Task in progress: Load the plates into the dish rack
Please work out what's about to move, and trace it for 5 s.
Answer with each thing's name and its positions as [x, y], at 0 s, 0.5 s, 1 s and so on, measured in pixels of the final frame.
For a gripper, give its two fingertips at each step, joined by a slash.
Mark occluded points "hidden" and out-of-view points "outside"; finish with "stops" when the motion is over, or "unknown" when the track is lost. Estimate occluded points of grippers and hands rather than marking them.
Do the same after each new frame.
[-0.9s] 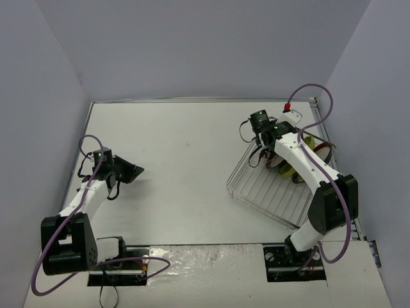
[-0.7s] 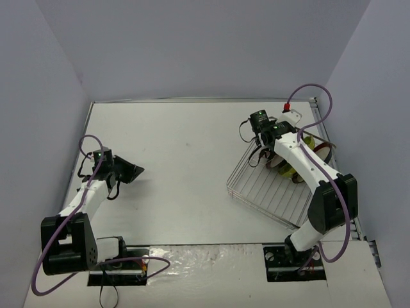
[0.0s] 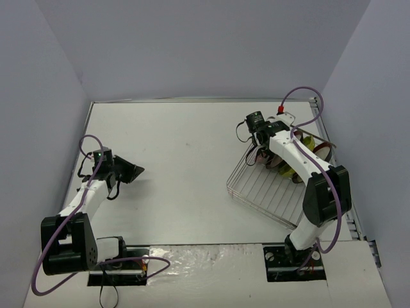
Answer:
left gripper: [144, 169]/[143, 170] [144, 169]/[143, 170] [145, 169]/[143, 171] [145, 169]/[143, 171] [145, 168]/[143, 170] [144, 151]/[143, 153] [162, 121]/[161, 123] [179, 109]/[178, 111] [183, 105]/[183, 108] [186, 103]/[185, 106] [187, 103]/[186, 106]
right gripper: [266, 141]/[270, 143] [265, 139]/[270, 144] [264, 137]/[273, 143] [267, 132]/[276, 139] [270, 126]/[280, 134] [267, 118]/[279, 128] [244, 106]/[256, 118] [222, 95]/[232, 109] [218, 96]/[229, 111] [216, 98]/[228, 114] [215, 99]/[228, 114]

